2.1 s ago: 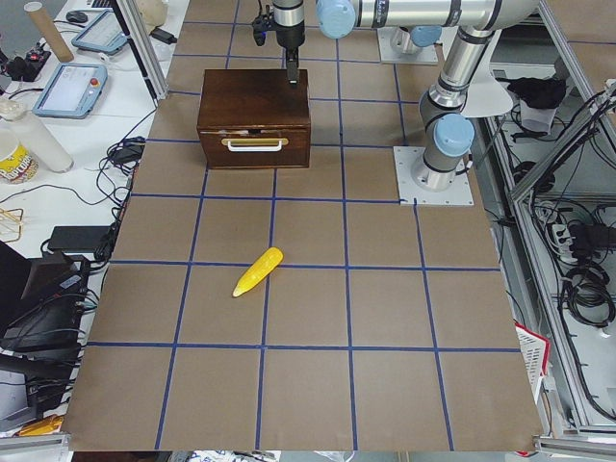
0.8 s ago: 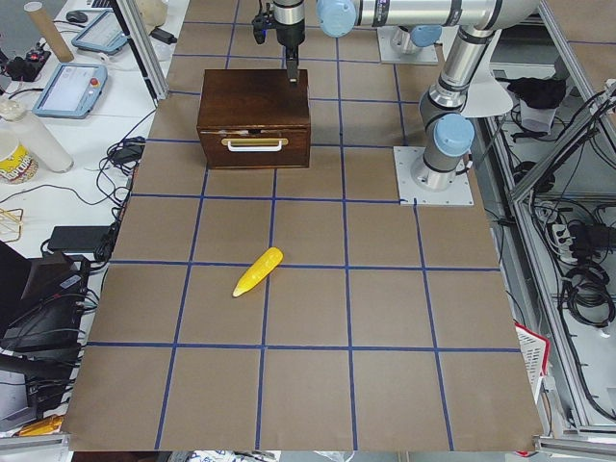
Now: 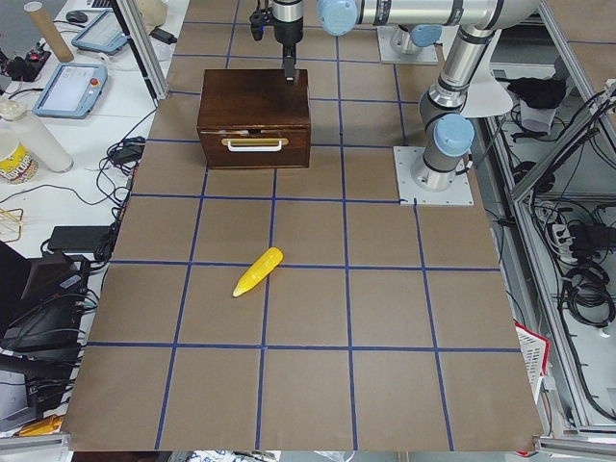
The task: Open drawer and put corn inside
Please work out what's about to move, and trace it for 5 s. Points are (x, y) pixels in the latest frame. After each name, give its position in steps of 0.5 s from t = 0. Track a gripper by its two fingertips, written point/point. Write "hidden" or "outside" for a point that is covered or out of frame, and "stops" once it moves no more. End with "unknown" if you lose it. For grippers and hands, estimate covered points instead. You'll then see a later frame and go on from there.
robot's left gripper: (290, 86)/(291, 66) (279, 104)/(277, 83) (270, 142)/(271, 117) (256, 161)/(259, 133) (249, 168)/(251, 141) (248, 173)/(251, 146) (251, 174)/(254, 147) (252, 174)/(254, 147) (253, 176)/(255, 149) (253, 179)/(255, 152) (253, 184)/(256, 158)

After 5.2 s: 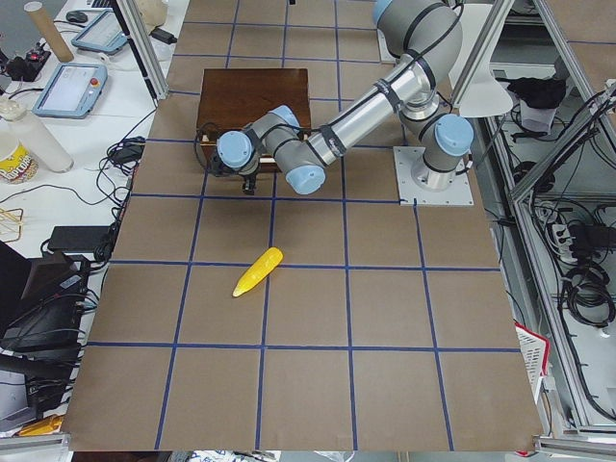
wooden drawer with white handle: (255, 145) (255, 151) (256, 155) (256, 160) (257, 163) stops
robot's left gripper: (254, 188)/(256, 161) (255, 193)/(256, 166) (253, 198)/(256, 171) (254, 207)/(258, 180) (254, 212)/(259, 185) (252, 215)/(258, 188) (262, 234)/(264, 205) (269, 252)/(263, 224) (269, 263)/(257, 238) (271, 269)/(259, 245) (273, 271)/(263, 255)

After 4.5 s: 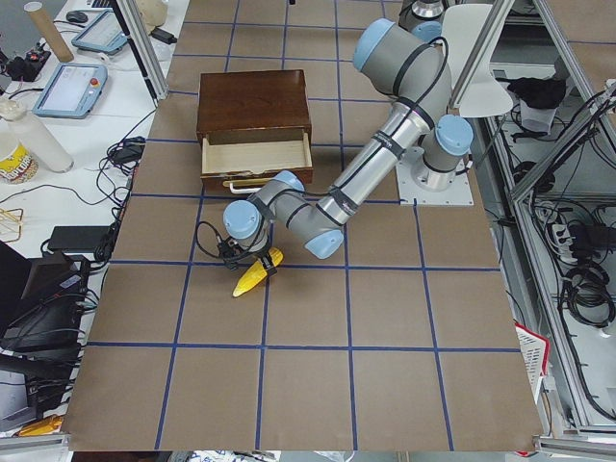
yellow corn cob: (258, 271) (257, 271) (251, 262) (235, 235) (227, 174) (235, 154) (245, 145) (252, 153) (251, 159) (250, 164) (249, 167)
robot's left gripper: (271, 269)/(259, 245) (273, 271)/(263, 254) (268, 267)/(262, 256) (253, 239)/(250, 226) (242, 179)/(242, 171) (246, 144)/(247, 137) (260, 150)/(261, 143) (265, 157)/(266, 150) (259, 165)/(260, 154) (252, 155)/(256, 131) (250, 115)/(253, 92)

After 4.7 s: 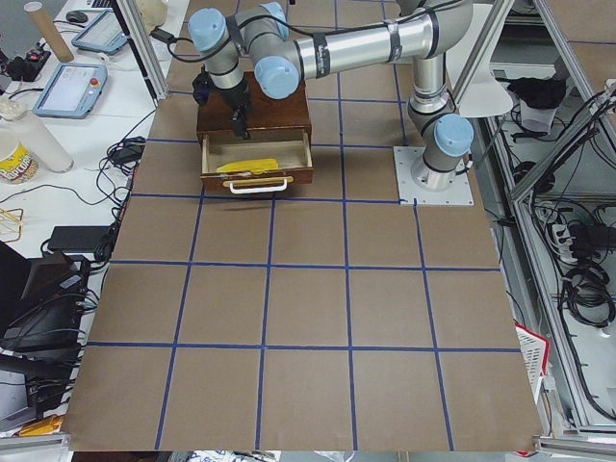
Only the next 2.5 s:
robot's left gripper: (248, 139)/(252, 115) (256, 95)/(259, 75) (274, 81)/(276, 63) (283, 83)/(285, 65) (289, 88)/(291, 70) (290, 90)/(292, 71)

